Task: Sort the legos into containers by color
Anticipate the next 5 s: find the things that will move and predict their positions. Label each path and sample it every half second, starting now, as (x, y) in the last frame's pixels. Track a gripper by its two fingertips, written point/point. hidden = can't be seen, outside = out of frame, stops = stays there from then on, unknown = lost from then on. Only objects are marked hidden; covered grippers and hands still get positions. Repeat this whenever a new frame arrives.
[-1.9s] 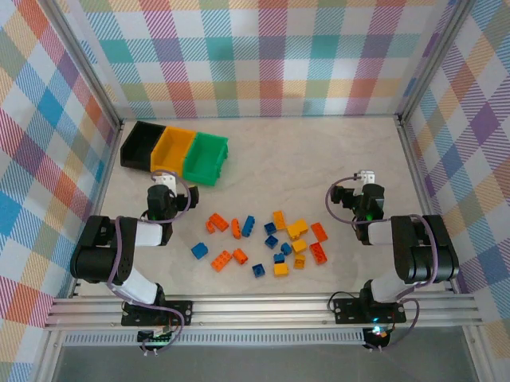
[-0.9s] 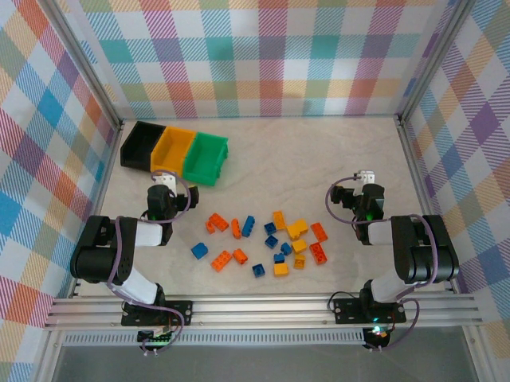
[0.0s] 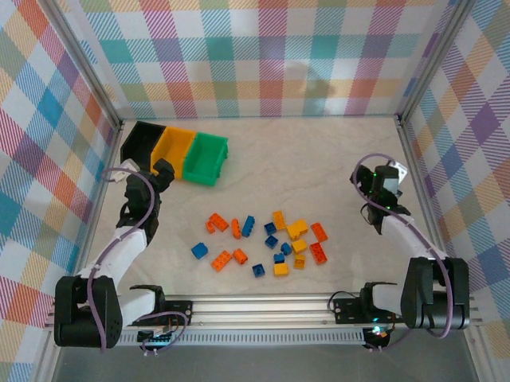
black bin: (142, 146) (142, 146) (142, 146) (147, 148) (171, 159) (196, 169) (215, 176) (221, 177) stops
yellow bin: (173, 152) (173, 152) (173, 152) (178, 153) (205, 159) (231, 168) (252, 175) (258, 177) stops
green bin: (205, 159) (205, 159) (205, 159) (211, 158) (240, 160) (267, 167) (288, 174) (294, 177) stops
robot's left gripper: (141, 181)/(160, 163) (159, 154)/(179, 140) (178, 157)/(198, 155) (188, 154)/(197, 154) (221, 159)/(227, 159) (253, 172)/(258, 172) (267, 174)/(272, 174) (269, 175)/(282, 175) (265, 160)/(294, 161) (221, 196)/(251, 196) (201, 201)/(230, 195)
robot's right gripper: (363, 171)/(386, 187) (348, 169)/(367, 184) (338, 175)/(359, 189) (339, 176)/(361, 189) (341, 174)/(363, 188) (342, 174)/(364, 187) (342, 174)/(365, 188) (342, 175)/(365, 188) (330, 177)/(352, 188) (314, 217)/(333, 221) (310, 250)/(329, 251)

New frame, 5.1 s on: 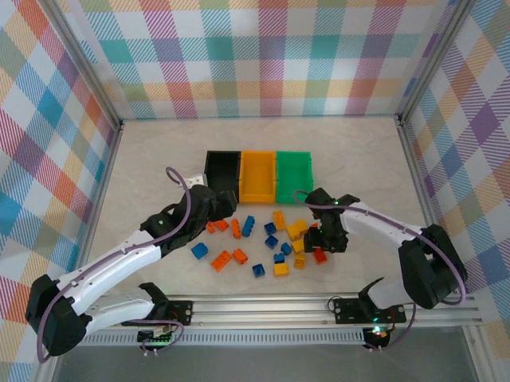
red-orange long brick: (318, 253) (320, 252) (305, 216) (290, 179) stops
robot's left gripper: (200, 202)/(228, 196) (198, 202)/(225, 193) (197, 203)/(224, 195) (190, 214)/(217, 204) (181, 228)/(208, 218) (187, 247)/(211, 240) (204, 243)/(229, 241) (189, 253)/(210, 250) (193, 251)/(208, 249) (207, 226)/(221, 224) (254, 171)/(267, 170)
robot's right gripper: (311, 251)/(329, 251) (312, 253)/(324, 253) (300, 194)/(309, 194) (286, 172)/(301, 172) (288, 169)/(307, 170) (294, 183)/(313, 185) (296, 186)/(315, 188) (298, 186)/(317, 188) (299, 186)/(318, 188) (303, 183)/(322, 186) (305, 186)/(324, 189)

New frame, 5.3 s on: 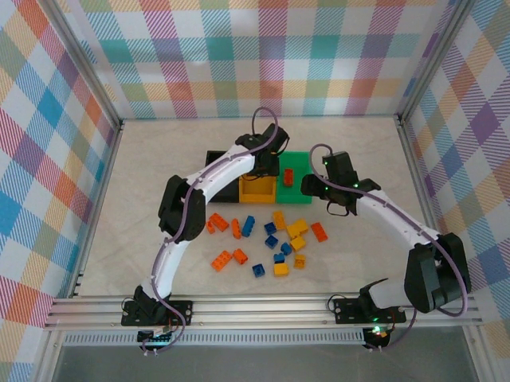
orange narrow brick: (236, 228) (236, 228) (236, 228) (236, 228) (236, 228) (236, 228) (233, 225) (256, 208) (285, 187) (296, 179) (296, 179)
robot's left gripper: (257, 170)/(271, 170) (253, 176)/(280, 177) (235, 224)/(259, 229) (229, 220)/(246, 223) (227, 223)/(242, 222) (229, 225)/(239, 225) (229, 225)/(234, 225) (278, 176)/(283, 176) (296, 171)/(306, 172) (290, 167)/(313, 170) (284, 176)/(311, 184)
robot's right gripper: (307, 185)/(326, 188) (307, 183)/(327, 187) (306, 199)/(326, 203) (306, 200)/(326, 204) (306, 200)/(326, 204) (306, 200)/(326, 204) (307, 200)/(326, 204) (310, 203)/(329, 207) stops

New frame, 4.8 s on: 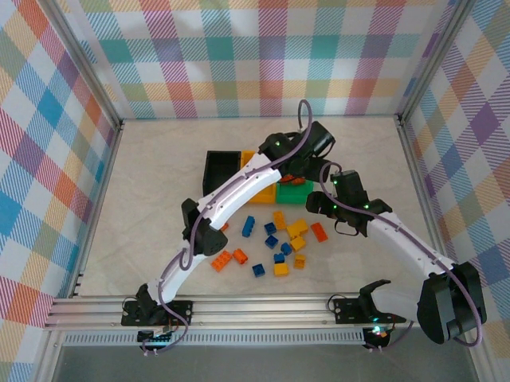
blue long brick: (248, 226) (248, 226) (248, 226) (248, 223) (253, 206) (258, 190) (260, 183) stops
robot's left gripper: (294, 165)/(320, 171) (251, 189)/(278, 198) (235, 219)/(253, 223) (245, 222)/(251, 223) (256, 186)/(261, 186) (252, 176)/(266, 176) (242, 172)/(270, 170) (222, 208)/(250, 205) (213, 217)/(241, 213) (209, 218)/(237, 214) (199, 221)/(227, 215)
robot's right gripper: (311, 202)/(332, 206) (311, 203)/(332, 207) (311, 203)/(331, 207) (311, 203)/(331, 207) (311, 203)/(331, 207) (310, 204)/(331, 208) (307, 205)/(327, 208) (287, 251)/(305, 247) (276, 274)/(295, 266) (274, 273)/(287, 266) (258, 240)/(269, 235)

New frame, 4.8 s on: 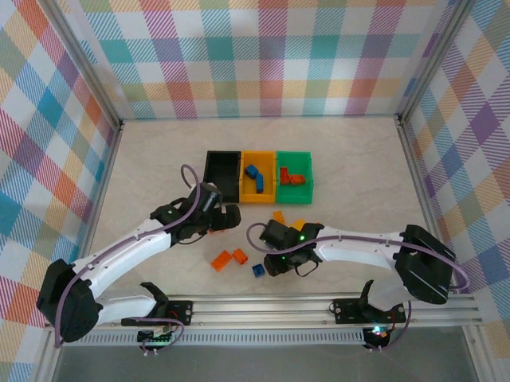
orange long brick: (221, 260) (221, 260) (221, 260) (221, 260) (221, 260) hidden hidden hidden hidden hidden (287, 188)
orange small brick: (240, 256) (240, 256) (240, 256) (240, 256) (240, 256) (240, 256) (243, 255) (253, 251) (262, 247) stops
robot's left gripper: (206, 219)/(234, 214) (192, 228)/(220, 222) (187, 232)/(216, 225) (192, 234)/(220, 229) (210, 251)/(234, 252) (210, 263)/(224, 265) (224, 253)/(232, 255) (280, 204)/(287, 205) (286, 182)/(298, 184) (269, 190)/(293, 194) (230, 219)/(258, 221)
robot's right gripper: (271, 267)/(283, 261) (232, 195)/(243, 190) (217, 168)/(229, 164) (225, 177)/(241, 172) (252, 199)/(270, 195) (258, 196)/(277, 192) (272, 199)/(291, 196) (296, 204)/(316, 204) (302, 207)/(322, 207) (303, 209)/(323, 209) (313, 230)/(331, 233)

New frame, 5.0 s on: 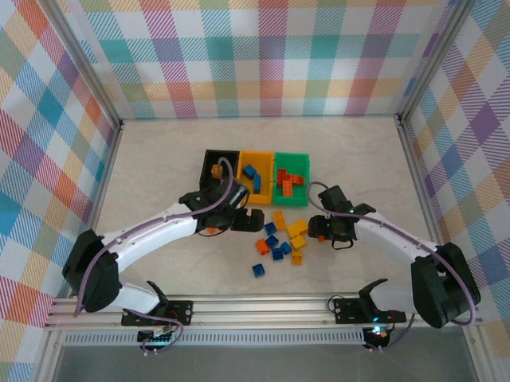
red-orange long brick: (319, 232) (319, 232) (319, 232) (319, 229) (314, 211) (304, 198) (297, 188) (298, 188) (300, 186) (300, 187) hidden
robot's left gripper: (230, 220)/(258, 221) (217, 225)/(245, 223) (213, 225)/(240, 221) (212, 224)/(238, 220) (200, 224)/(227, 219) (192, 228)/(219, 221) (191, 229)/(219, 222) (190, 230)/(218, 223) (190, 230)/(218, 223) (190, 230)/(218, 224) (201, 228)/(219, 224)
robot's right gripper: (313, 231)/(331, 233) (313, 232)/(330, 234) (312, 231)/(326, 231) (316, 233)/(325, 233) (301, 202)/(310, 202) (284, 176)/(298, 175) (270, 168)/(287, 167) (270, 173)/(279, 172) (273, 174)/(279, 174) (267, 169)/(286, 169) (272, 200)/(290, 198)

